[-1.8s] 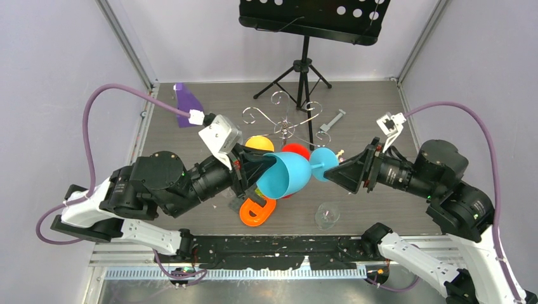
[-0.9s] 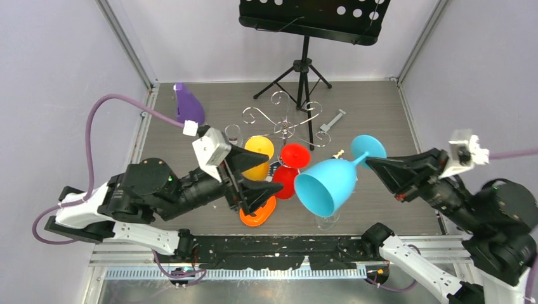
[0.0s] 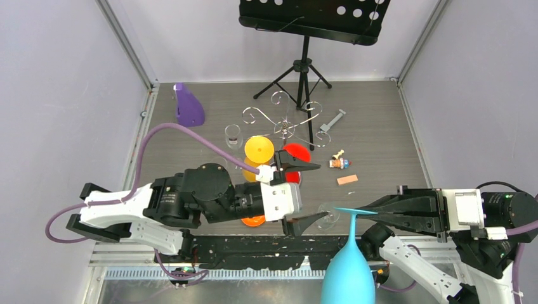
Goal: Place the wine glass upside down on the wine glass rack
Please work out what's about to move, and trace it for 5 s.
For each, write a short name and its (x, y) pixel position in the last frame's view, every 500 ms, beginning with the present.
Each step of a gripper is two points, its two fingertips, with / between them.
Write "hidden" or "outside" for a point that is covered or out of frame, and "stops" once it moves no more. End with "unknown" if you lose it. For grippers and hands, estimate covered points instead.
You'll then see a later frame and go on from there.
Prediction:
blue wine glass: (348, 267) (347, 268) (351, 265) (354, 246) (344, 221) (349, 227) (347, 220) (346, 215) (347, 208) (354, 189) (358, 158)
robot's left gripper: (319, 168)/(327, 211) (326, 183)/(328, 223) (343, 207)/(343, 210) (332, 186)/(332, 187) (333, 180)/(333, 181) (342, 187)/(342, 188) (339, 183)/(339, 184) (338, 179)/(338, 180) (339, 177)/(339, 178) (292, 117)/(312, 142) (271, 114)/(298, 128)
robot's right gripper: (354, 207)/(354, 206) (350, 209)/(349, 208) (347, 208)/(347, 207) (361, 199)/(367, 172) (346, 199)/(350, 179) (340, 199)/(342, 185) (355, 191)/(360, 176) (339, 202)/(341, 189) (335, 191)/(335, 189) (360, 161)/(361, 160) (359, 138)/(361, 138)

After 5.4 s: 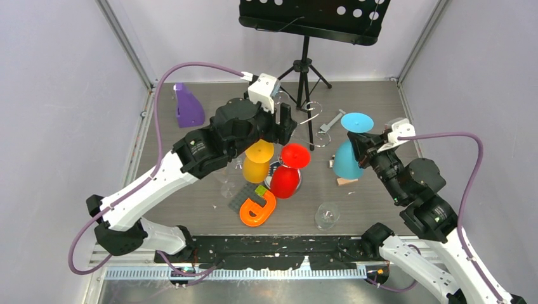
blue wine glass: (351, 149) (343, 148) (333, 152) (323, 155) (318, 159) (317, 163) (312, 164) (305, 166) (300, 169) (296, 173) (292, 172)
yellow wine glass: (257, 160) (258, 161) (258, 161) (256, 161) (254, 158) (250, 152) (248, 146) (247, 144) hidden hidden hidden
red wine glass: (289, 171) (289, 171) (289, 171) (286, 174) (281, 175) (270, 173) (264, 169) (262, 167) (260, 165) stops
robot's left gripper: (274, 114)/(295, 123) (281, 122)/(296, 129) (282, 121)/(293, 126) (283, 121)/(293, 125) stops
robot's right gripper: (350, 131)/(352, 131) (343, 130)/(345, 129) (329, 136)/(331, 135) (319, 142)/(320, 140) (314, 147)/(315, 145) (312, 154)/(313, 152) (310, 156)/(310, 154) (301, 155)/(301, 153) (290, 159)/(291, 157) (289, 165)/(289, 163) (289, 169)/(290, 167)

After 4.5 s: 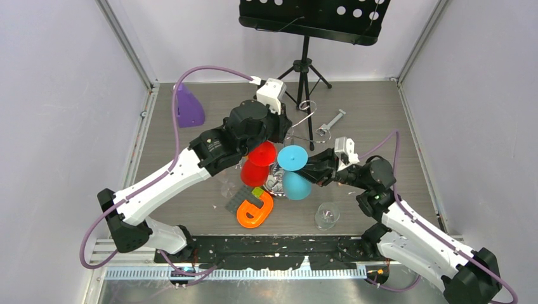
robot's left gripper: (286, 120)/(289, 122) (286, 120)/(289, 121) (287, 120)/(289, 121) (286, 120)/(290, 121) (280, 120)/(295, 125) (261, 111)/(289, 120) (206, 122)/(236, 124) (200, 140)/(228, 136) (206, 137)/(229, 133) (214, 136)/(231, 133) (218, 131)/(231, 129)
robot's right gripper: (289, 165)/(290, 163) (289, 169)/(290, 167) (298, 163)/(300, 159) (299, 169)/(305, 156) (314, 170)/(324, 154) (329, 163)/(345, 151) (334, 174)/(352, 170) (333, 177)/(351, 172) stops

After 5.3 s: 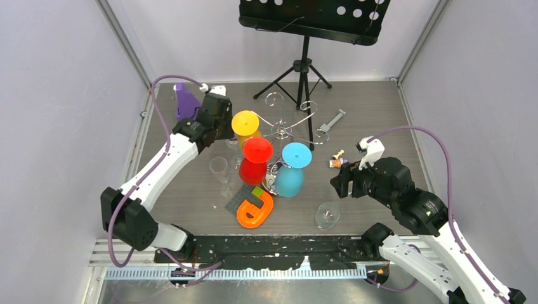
clear champagne flute: (235, 145) (233, 144) (221, 133) (204, 122) (187, 111) (208, 102) (214, 102) (216, 102) (218, 102) (218, 103) (231, 95)
robot's left gripper: (221, 131)/(229, 131) (223, 130)/(225, 130) (212, 123)/(214, 123) (185, 110)/(188, 110) (133, 110)/(135, 109) (178, 98)/(180, 97) (180, 96)/(182, 95) (186, 97)/(188, 97) (186, 95)/(188, 95) (187, 95)/(188, 95) (181, 99)/(187, 99)
robot's right gripper: (331, 181)/(349, 175) (332, 182)/(349, 177) (334, 174)/(352, 168) (343, 140)/(365, 135) (307, 114)/(324, 106) (268, 96)/(283, 89) (260, 95)/(277, 90) (259, 98)/(268, 96) (258, 102)/(265, 100) (261, 101)/(263, 101) (271, 99)/(272, 98)

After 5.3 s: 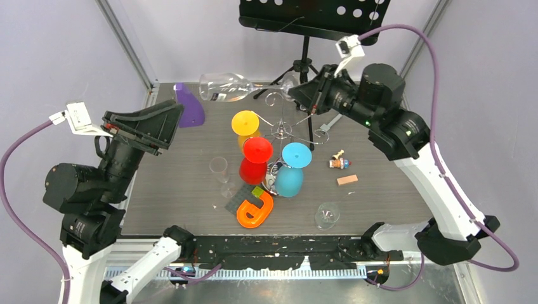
clear champagne flute: (242, 87) (268, 107) (283, 175) (293, 198) (300, 207) (302, 207) (303, 205) (302, 200) (301, 197) (300, 198) (295, 188)
robot's left gripper: (176, 100)/(183, 102) (179, 99)/(189, 103) (227, 112)/(237, 131) (261, 130)/(268, 156) (285, 140)/(293, 169) (299, 160)/(305, 180) (307, 173)/(314, 189) (294, 168)/(297, 184) (312, 181)/(316, 196) (315, 188)/(316, 194) (311, 181)/(311, 182)
robot's right gripper: (291, 91)/(293, 91) (320, 95)/(321, 94) (323, 124)/(325, 121) (321, 144)/(322, 141) (325, 154)/(326, 151) (329, 157)/(330, 154) (331, 156)/(332, 153) (331, 153)/(332, 150) (329, 152)/(330, 149) (328, 150)/(329, 148) (331, 146)/(332, 143)

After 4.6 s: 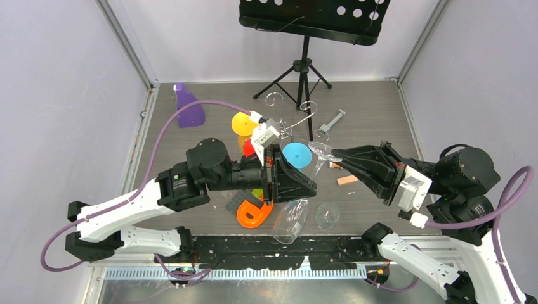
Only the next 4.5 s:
blue wine glass: (292, 170) (292, 170) (292, 170) (292, 170) (292, 170) (292, 170) (292, 170) (304, 166) (317, 157) (313, 155)
clear champagne flute: (300, 198) (293, 186) (239, 165) (210, 146) (198, 130) (200, 120) (203, 115) (205, 115) (206, 119) (214, 123)
yellow wine glass: (247, 134) (247, 134) (247, 134) (247, 134) (247, 134) (247, 134) (247, 134) (249, 145) (252, 159) (255, 156)
red wine glass: (256, 161) (256, 161) (256, 161) (256, 161) (256, 161) (256, 161) (256, 161) (271, 169) (291, 179) (291, 178)
robot's left gripper: (315, 189)/(316, 192) (308, 177)/(308, 178) (250, 152)/(251, 153) (212, 132)/(213, 133) (206, 120)/(207, 121) (202, 107)/(203, 107) (208, 103)/(209, 103) (208, 104)/(209, 105) (210, 108)/(211, 109) (220, 119)/(221, 119)
robot's right gripper: (329, 151)/(330, 148) (331, 144)/(332, 141) (331, 145)/(347, 115) (320, 100)/(335, 89) (288, 117)/(302, 113) (277, 119)/(291, 114) (274, 123)/(289, 119) (277, 122)/(282, 120) stops

